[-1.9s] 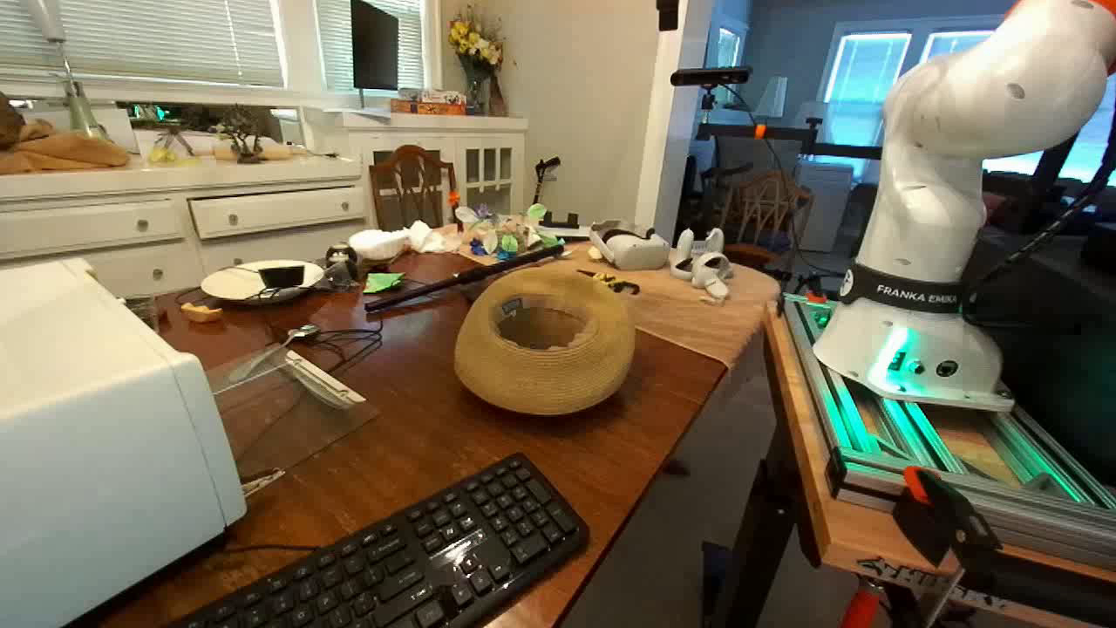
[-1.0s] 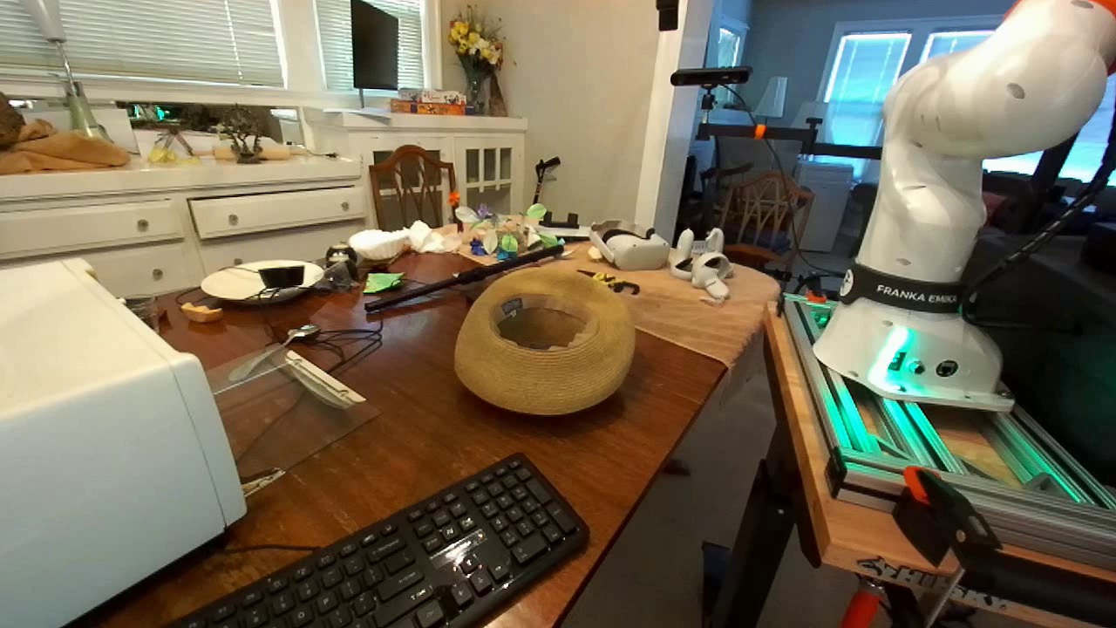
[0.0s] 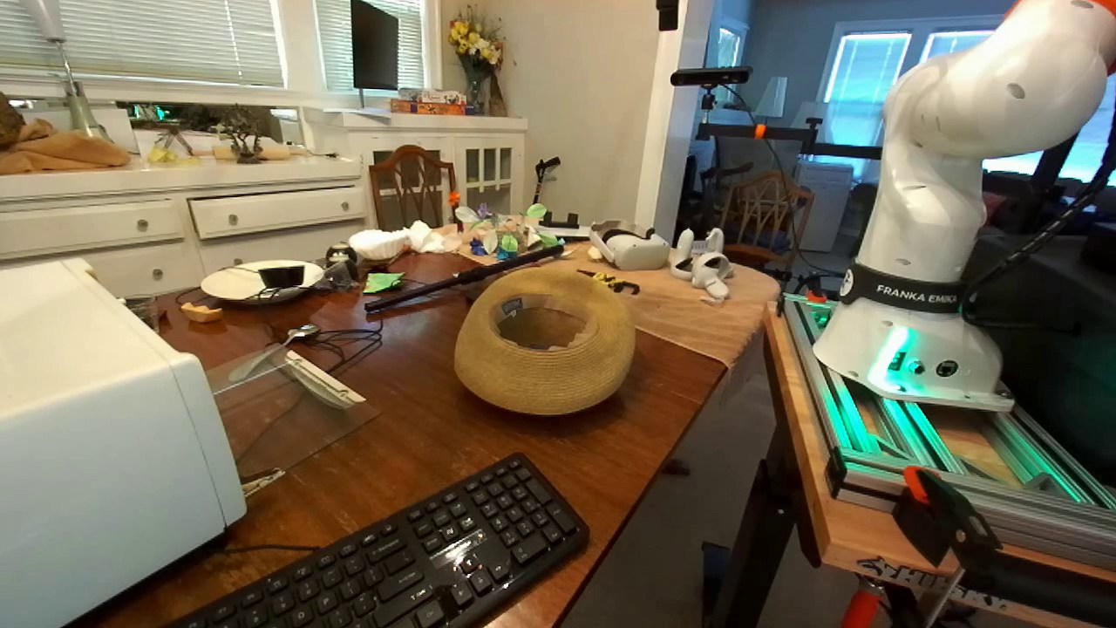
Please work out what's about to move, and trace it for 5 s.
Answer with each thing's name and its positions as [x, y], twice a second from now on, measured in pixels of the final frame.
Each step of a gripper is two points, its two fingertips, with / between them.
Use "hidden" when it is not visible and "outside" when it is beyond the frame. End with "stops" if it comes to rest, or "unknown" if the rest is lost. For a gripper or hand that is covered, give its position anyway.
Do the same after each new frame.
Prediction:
gripper: [668, 31]/[668, 12] [668, 31]/[668, 12] [662, 41]/[663, 17] [619, 111]/[609, 69] [544, 166]/[492, 128] [523, 179]/[462, 147] [496, 197]/[431, 167] [399, 273]/[324, 249] [343, 299]/[266, 275] [336, 301]/[260, 277] [352, 325]/[277, 305]

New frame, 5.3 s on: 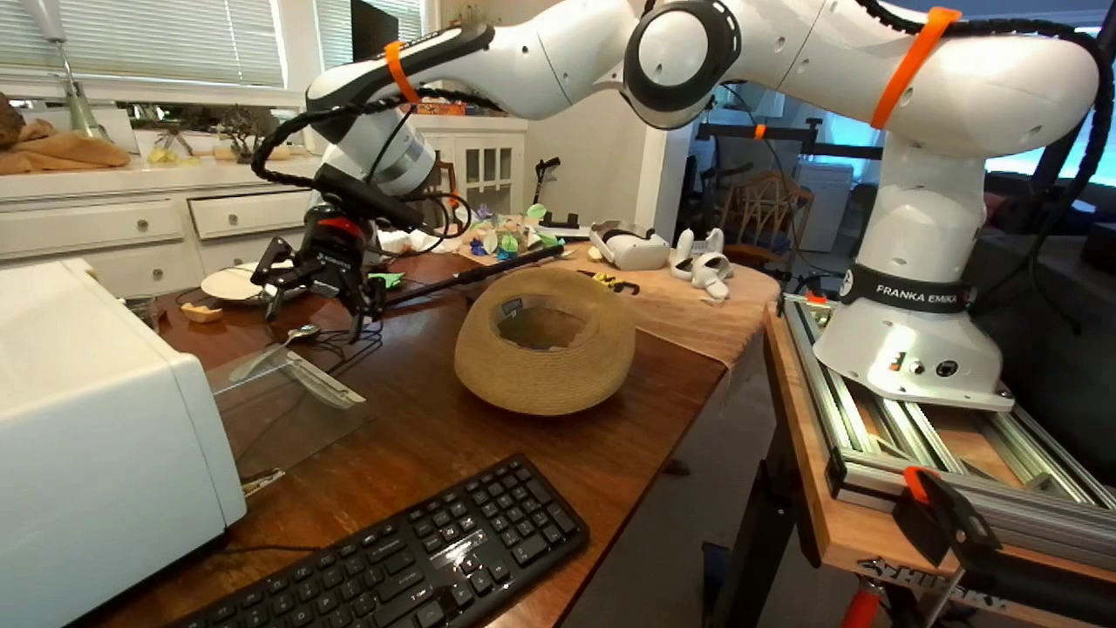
gripper: [355, 343]/[279, 322] [301, 355]/[216, 329] [298, 359]/[213, 333] [306, 385]/[222, 365] [253, 377]/[175, 348] [208, 387]/[134, 350] [188, 395]/[119, 352] [172, 400]/[103, 352] [176, 400]/[110, 351] [163, 409]/[106, 368] [145, 408]/[109, 383]

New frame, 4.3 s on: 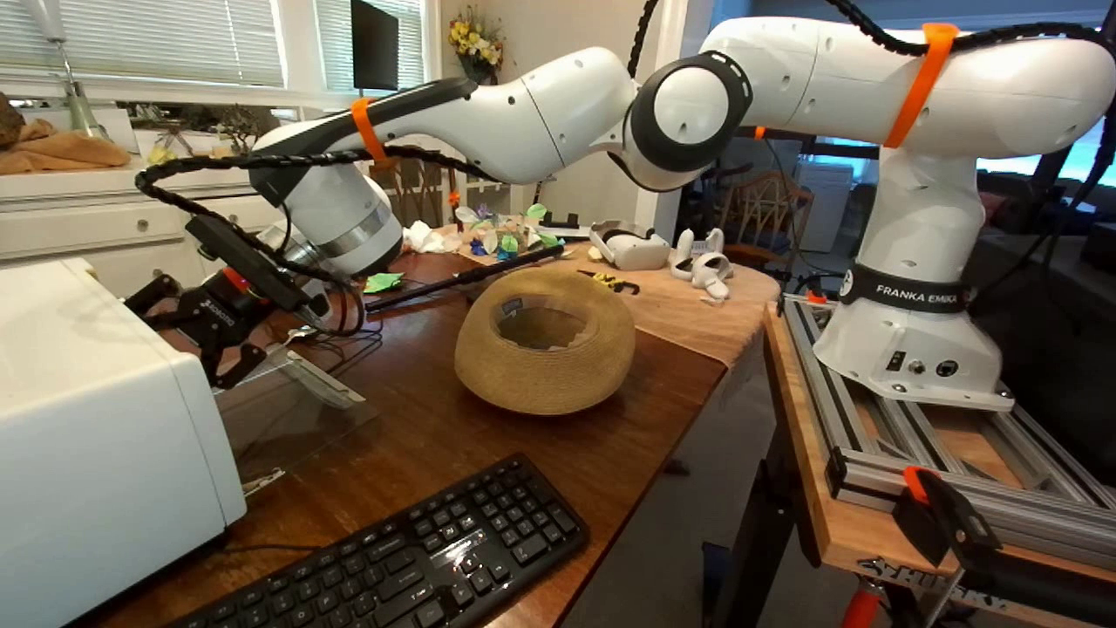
round silver metal lid: hidden hidden hidden hidden hidden hidden [153, 281] [149, 266] [142, 253] [109, 248] [65, 261]
gripper: [168, 405]/[108, 362] [151, 410]/[106, 378] [145, 408]/[109, 383] [148, 400]/[113, 375] [167, 390]/[135, 366] [202, 358]/[176, 336] [173, 322]/[142, 299] [162, 283]/[131, 259] [159, 267]/[126, 245] [126, 261]/[89, 238] [81, 282]/[35, 251]

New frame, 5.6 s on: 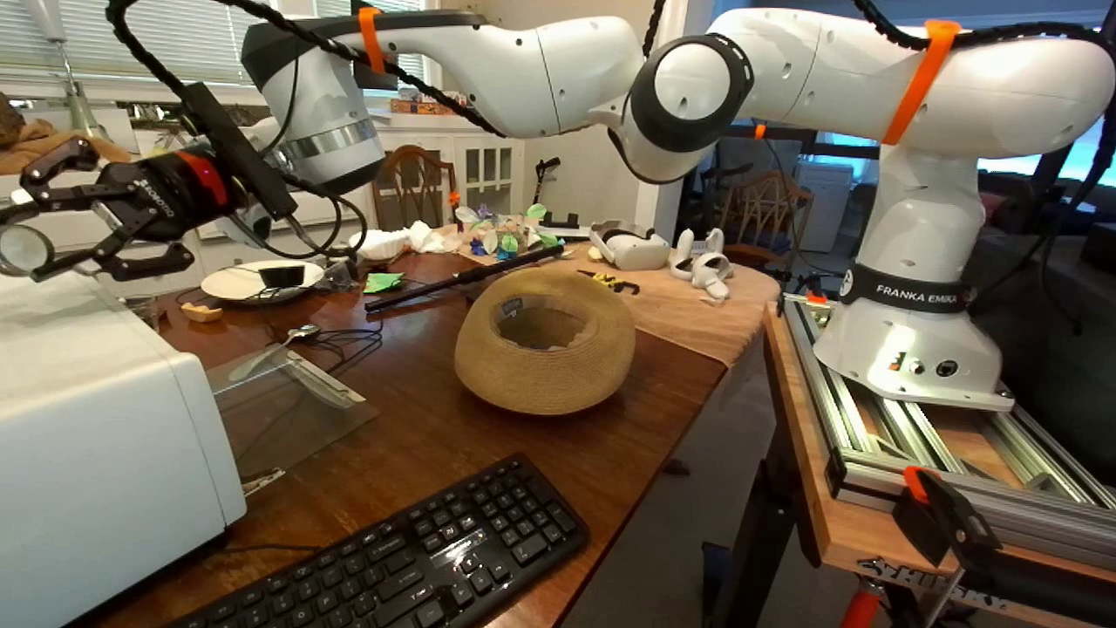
round silver metal lid: [23, 249] hidden hidden [0, 208] hidden hidden hidden [0, 279] [15, 294] stops
gripper: [34, 279]/outside outside outside outside outside outside outside outside [14, 280]/[2, 301] [33, 285]/[6, 305] [75, 265]/[25, 283]

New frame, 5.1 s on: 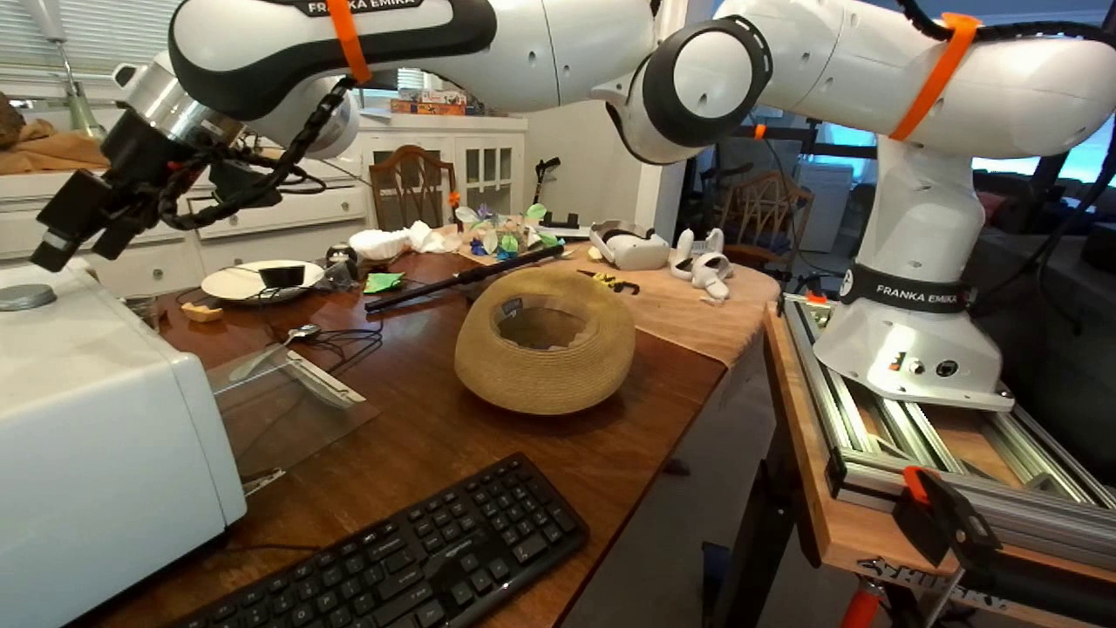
gripper: [99, 255]/[46, 268] [213, 260]/[169, 259] [252, 313]/[209, 301] [234, 363]/[176, 345] [238, 370]/[170, 353] [243, 372]/[172, 353] [286, 388]/[207, 374] [267, 384]/[176, 359] [216, 384]/[131, 348] [213, 385]/[129, 348] [212, 396]/[133, 367]

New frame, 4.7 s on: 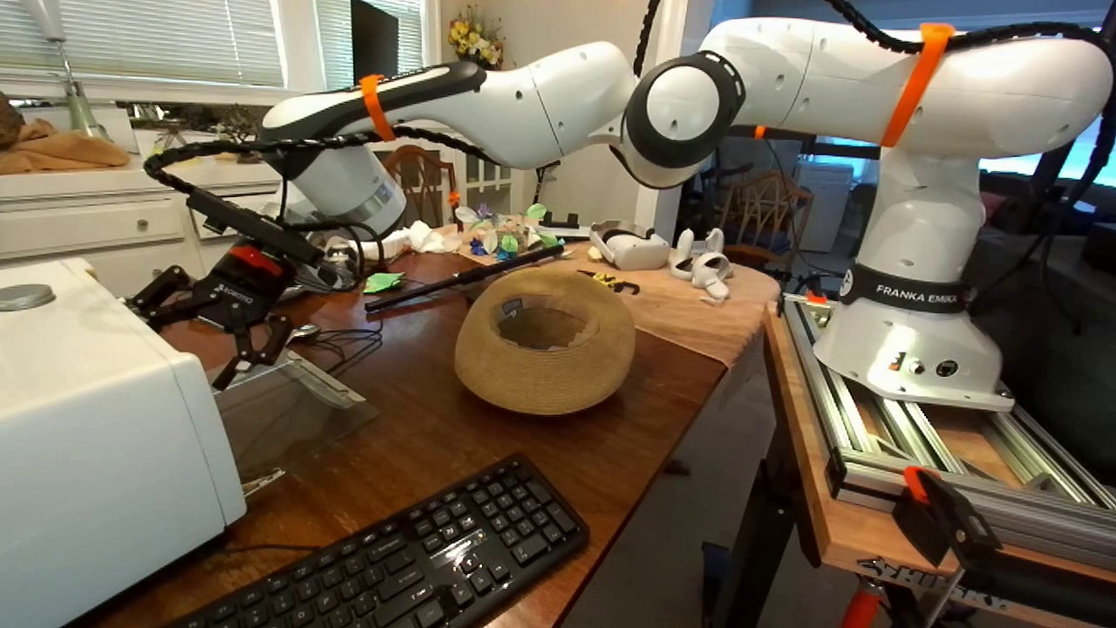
gripper: [218, 390]/[137, 358] [206, 401]/[127, 373] [188, 394]/[123, 363] [179, 412]/[115, 379] [174, 416]/[111, 383] [209, 385]/[148, 358] [190, 388]/[127, 362] [165, 425]/[94, 400] [208, 428]/[139, 409] [204, 410]/[139, 389] [163, 413]/[100, 383]

